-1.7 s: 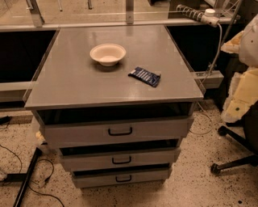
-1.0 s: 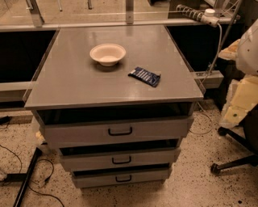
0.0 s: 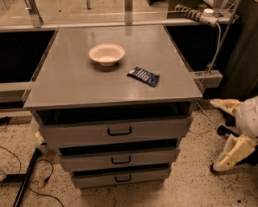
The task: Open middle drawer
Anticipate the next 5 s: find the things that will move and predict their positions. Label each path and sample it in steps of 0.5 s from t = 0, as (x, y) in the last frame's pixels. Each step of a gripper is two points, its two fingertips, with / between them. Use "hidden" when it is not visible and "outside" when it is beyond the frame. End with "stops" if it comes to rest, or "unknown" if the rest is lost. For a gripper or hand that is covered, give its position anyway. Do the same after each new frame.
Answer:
robot gripper: (210, 102)/(216, 168) (205, 106)/(215, 174) (198, 109)/(214, 179) (189, 112)/(209, 184) (181, 116)/(202, 185) (177, 119)/(196, 185) (172, 127)/(188, 188) (169, 135)/(181, 192) (170, 137)/(175, 191) (171, 138)/(170, 189) (168, 138)/(169, 189)

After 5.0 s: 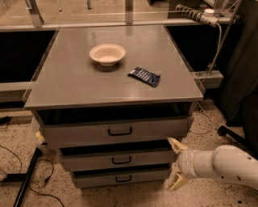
robot gripper: (168, 138)/(169, 189) (161, 142)/(163, 190) (157, 144)/(160, 189) (155, 143)/(157, 186) (154, 140)/(155, 181) (154, 140)/(154, 181) (155, 141)/(154, 181) (153, 144)/(152, 173) (152, 150)/(151, 167) (151, 155)/(150, 165) (151, 155)/(150, 165)

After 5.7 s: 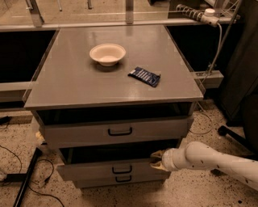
gray drawer with black handle: (120, 161) (120, 162) (120, 164) (120, 167) (120, 168) (120, 167) (120, 167) (120, 167) (120, 167) (120, 171) (120, 172)
robot gripper: (151, 155)/(150, 165) (153, 154)/(152, 170) (155, 159)/(155, 170) (157, 165)/(156, 176) (157, 167)/(157, 177) (157, 167)/(156, 177) (157, 165)/(157, 181) (159, 160)/(161, 189) (167, 162)/(168, 196) (166, 171)/(167, 188) (167, 176)/(168, 187)

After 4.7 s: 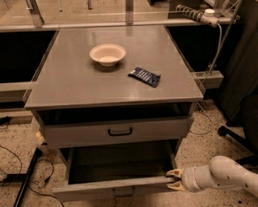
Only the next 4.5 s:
gray drawer with black handle: (120, 172) (120, 173) (120, 173) (120, 173) (120, 172) (120, 173) (121, 176) (121, 180) stops
robot gripper: (166, 174)/(167, 186) (167, 176)/(168, 187) (167, 177)/(168, 188) (167, 176)/(168, 190) (165, 173)/(169, 196) (165, 174)/(169, 200) (165, 180)/(167, 195) (167, 186)/(169, 201) stops

